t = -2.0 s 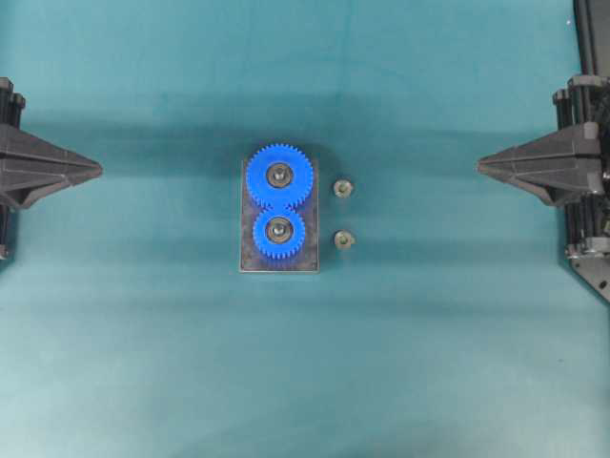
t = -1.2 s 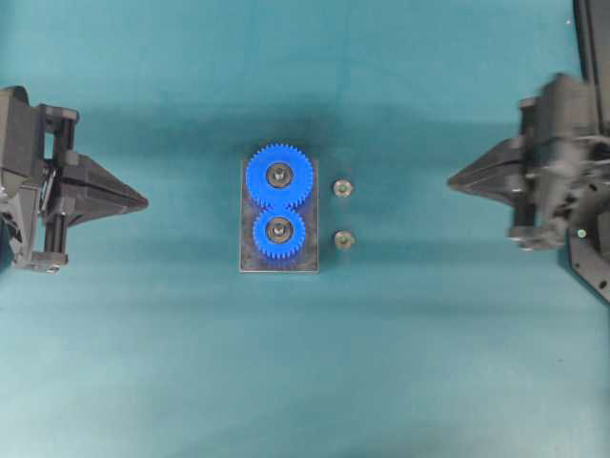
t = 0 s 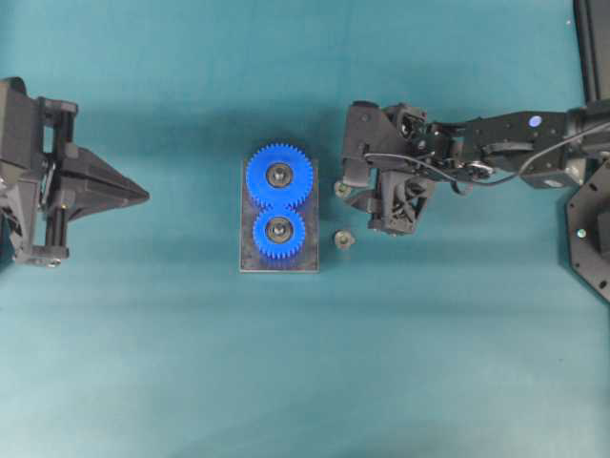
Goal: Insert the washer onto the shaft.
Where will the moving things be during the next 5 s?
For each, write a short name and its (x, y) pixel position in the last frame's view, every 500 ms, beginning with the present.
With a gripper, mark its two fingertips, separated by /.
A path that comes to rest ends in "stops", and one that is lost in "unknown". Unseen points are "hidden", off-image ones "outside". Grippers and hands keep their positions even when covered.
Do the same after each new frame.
small metal washer: (343, 188) hidden hidden hidden hidden (277, 175) stops
robot's right gripper: (349, 206)/(355, 164) (342, 205)/(347, 170) (345, 200)/(347, 183) (328, 182)/(330, 163) (292, 165)/(295, 145) (277, 184)/(279, 164) (273, 185)/(275, 166) (277, 182)/(279, 163) (278, 182)/(280, 162) (278, 191)/(282, 147) (314, 197)/(318, 144)

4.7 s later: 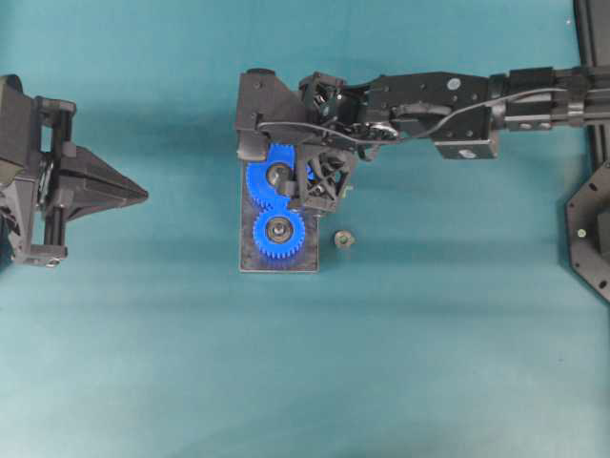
robot's right gripper: (277, 193)/(284, 141) (342, 219)/(344, 166) (350, 262)/(348, 214) (350, 265)/(350, 219) (348, 257)/(348, 225) (357, 247)/(357, 229) (306, 230)/(305, 210) (281, 233)/(280, 214) (281, 239)/(280, 219) (281, 237)/(280, 218) (282, 248)/(280, 200)

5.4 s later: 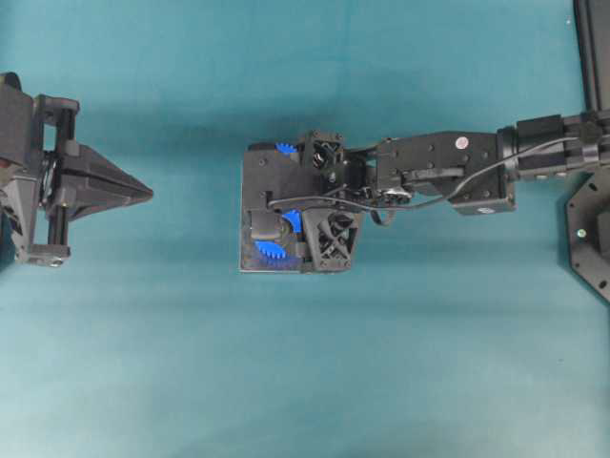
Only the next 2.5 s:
robot's left gripper: (143, 187)/(143, 190) (144, 189)/(144, 192) (143, 189)/(143, 193) (136, 190)/(136, 193) (128, 191)/(128, 194) (127, 192)/(127, 195)
robot's right gripper: (282, 247)/(280, 197) (305, 225)/(305, 173) (330, 213)/(331, 160) (360, 209)/(362, 156) (376, 208)/(377, 155) (387, 207)/(389, 153)

